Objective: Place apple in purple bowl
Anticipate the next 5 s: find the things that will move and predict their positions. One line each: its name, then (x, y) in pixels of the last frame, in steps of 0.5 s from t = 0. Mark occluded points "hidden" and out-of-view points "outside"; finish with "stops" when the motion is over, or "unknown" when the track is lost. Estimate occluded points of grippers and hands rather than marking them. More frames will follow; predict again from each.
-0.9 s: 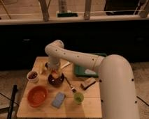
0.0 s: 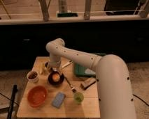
red-orange apple: (56, 77) (56, 78) (56, 79) (56, 81) stops

